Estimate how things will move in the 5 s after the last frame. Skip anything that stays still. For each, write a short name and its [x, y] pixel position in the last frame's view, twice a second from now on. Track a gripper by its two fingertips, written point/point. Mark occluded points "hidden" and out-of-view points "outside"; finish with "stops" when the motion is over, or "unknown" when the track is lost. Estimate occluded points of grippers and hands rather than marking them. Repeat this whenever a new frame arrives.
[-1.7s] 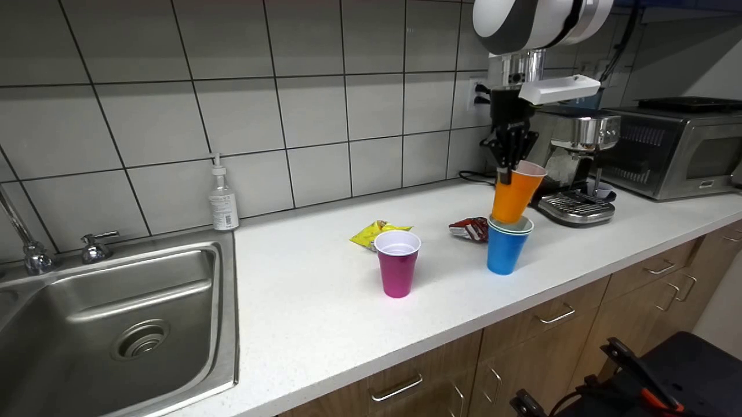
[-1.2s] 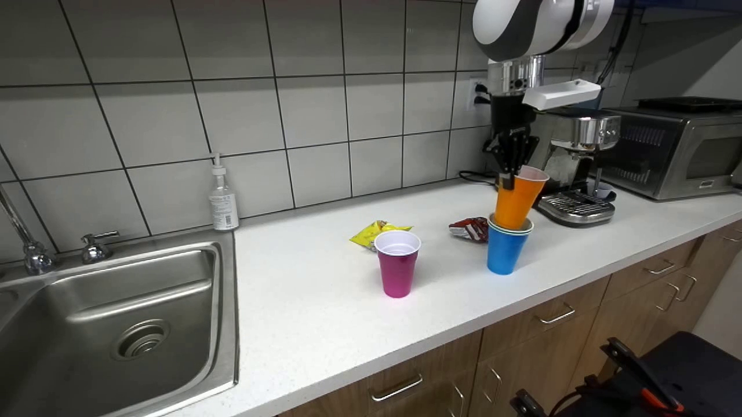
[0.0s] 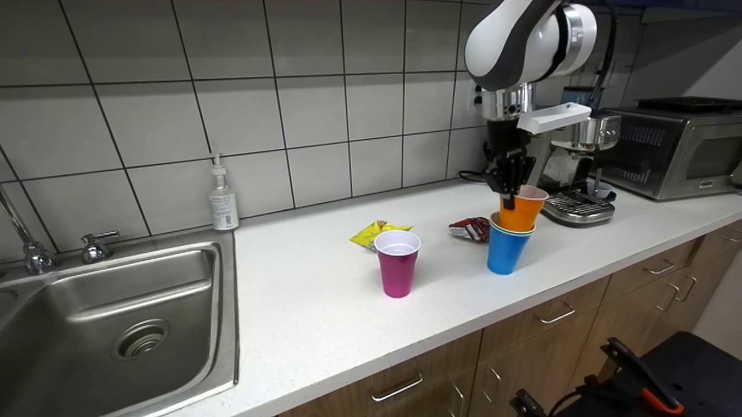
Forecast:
orange plastic cup: [518, 215] [514, 224] [510, 232] [507, 239] stops
gripper: [512, 208]/[511, 209] [508, 214]/[507, 215] [505, 219]/[504, 219] [510, 213]/[495, 222] [506, 199]/[484, 213] [489, 198]/[469, 213] [475, 201]/[457, 218] [466, 206]/[445, 224] [457, 209]/[432, 226] [447, 216]/[419, 234] [440, 222]/[411, 239]

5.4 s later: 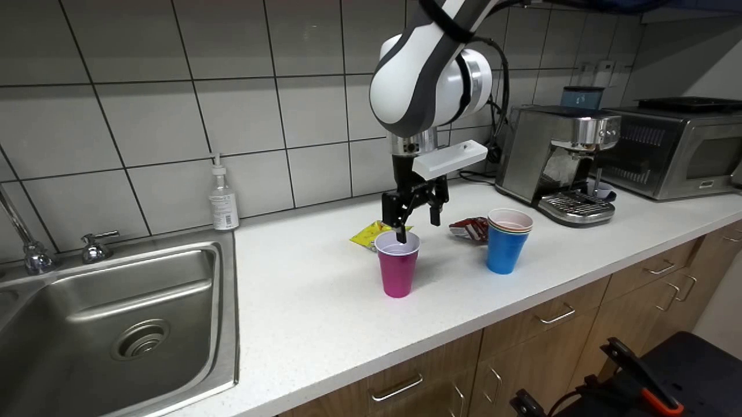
magenta plastic cup: [398, 262] [398, 262] [398, 262] [398, 261] [396, 257] [394, 252] [397, 241] [407, 222] [419, 205] [435, 196] [451, 187]
gripper: [434, 225]/[405, 242] [429, 229]/[400, 245] [426, 234]/[399, 249] [417, 244]/[407, 250] [411, 245]/[410, 246] [409, 241]/[407, 242] [415, 229]/[413, 229] [425, 209]/[423, 210] [438, 191]/[436, 191] [454, 177]/[452, 178] [470, 173]/[469, 173]

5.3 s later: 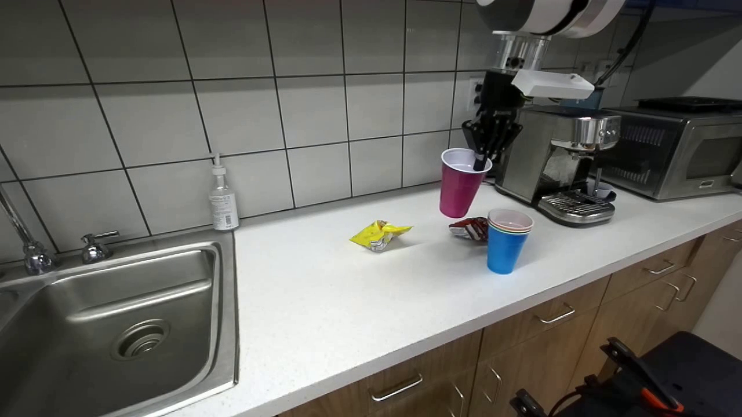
magenta plastic cup: [461, 181] [479, 180] [494, 181] [509, 182] [516, 186] [521, 194] [519, 198] [517, 204] [515, 211] [514, 218] [513, 225]
gripper: [482, 171]/[480, 171] [499, 170]/[497, 170] [515, 170]/[513, 170] [531, 170]/[529, 171] [537, 175]/[535, 175] [542, 181]/[540, 181] [540, 186]/[538, 186] [537, 190]/[535, 190] [533, 199]/[531, 199] [532, 206]/[530, 207] [531, 212]/[529, 212]

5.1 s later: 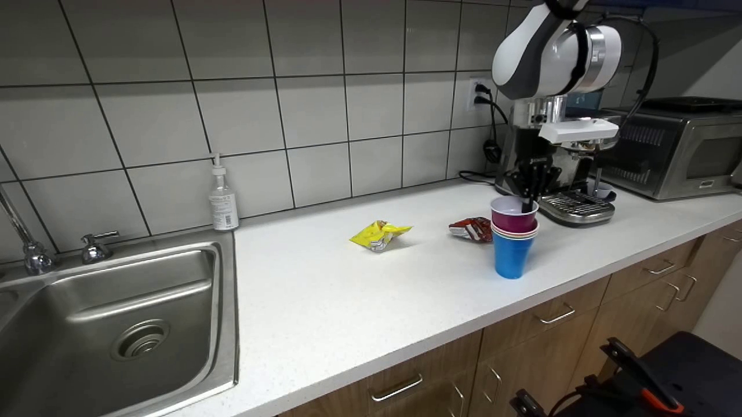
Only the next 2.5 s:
magenta plastic cup: [512, 227] [518, 241] stops
gripper: [531, 214]/[529, 214] [536, 213]/[524, 216] [543, 203]/[515, 209] [542, 196]/[512, 202] [537, 189]/[508, 195] [538, 189]/[508, 195]

